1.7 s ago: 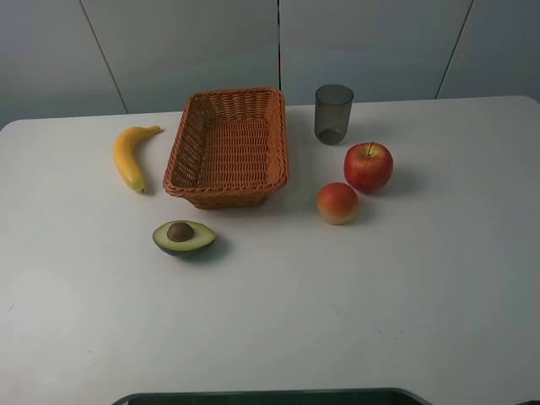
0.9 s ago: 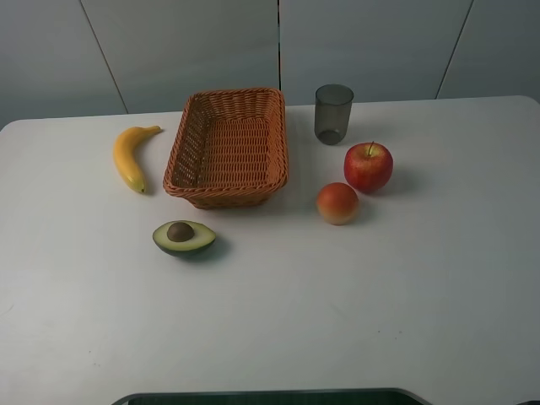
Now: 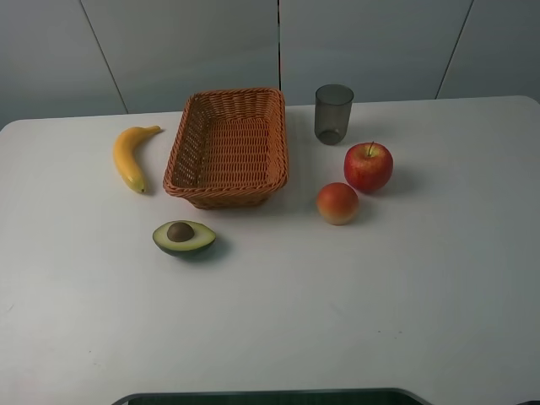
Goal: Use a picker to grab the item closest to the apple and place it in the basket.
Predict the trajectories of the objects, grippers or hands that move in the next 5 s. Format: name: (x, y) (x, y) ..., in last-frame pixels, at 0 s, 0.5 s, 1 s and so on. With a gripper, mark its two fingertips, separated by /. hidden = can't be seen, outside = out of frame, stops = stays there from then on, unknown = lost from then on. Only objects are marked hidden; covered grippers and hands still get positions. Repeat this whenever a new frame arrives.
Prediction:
black robot gripper: outside outside outside (418, 195)/(451, 129) (359, 213)/(368, 154) (332, 202)/(331, 148) (333, 205)/(329, 153) (337, 212)/(331, 161) (340, 219)/(332, 169) (340, 226)/(332, 176) (341, 228)/(333, 179)

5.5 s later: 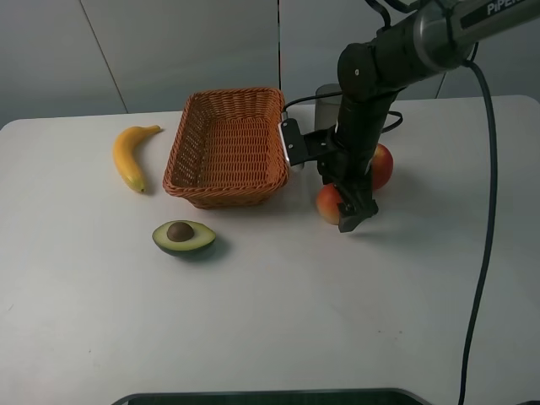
orange-red peach: (337, 203) (337, 203) (337, 204) (336, 204) (336, 204) (336, 198) (333, 177) (315, 150) (262, 121) (239, 118) (235, 131)
black robot gripper: (343, 231)/(334, 181) (341, 237)/(333, 187) (339, 229)/(334, 192) (338, 227)/(334, 193) (337, 226)/(334, 193) (336, 221)/(333, 187) (331, 201)/(331, 166) (303, 175)/(314, 141) (239, 138)/(255, 111) (216, 131)/(227, 107) (216, 143)/(220, 120)

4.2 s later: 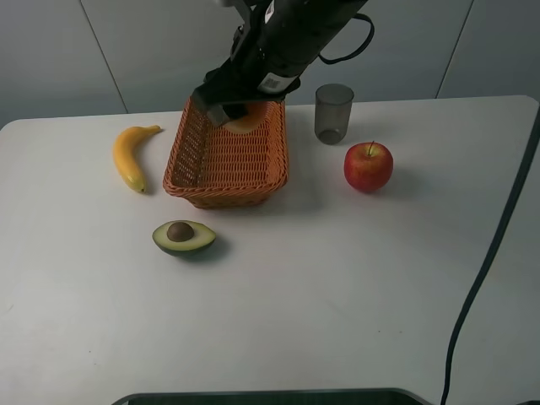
orange-red peach: (242, 110) (238, 122) (233, 135) (229, 147) (225, 162) (224, 166) stops
black robot gripper: (216, 123)/(232, 99) (216, 135)/(225, 111) (216, 147)/(218, 124) (216, 158)/(211, 137) (209, 163)/(195, 135) (209, 150)/(191, 119) (210, 138)/(191, 105) outside outside outside outside

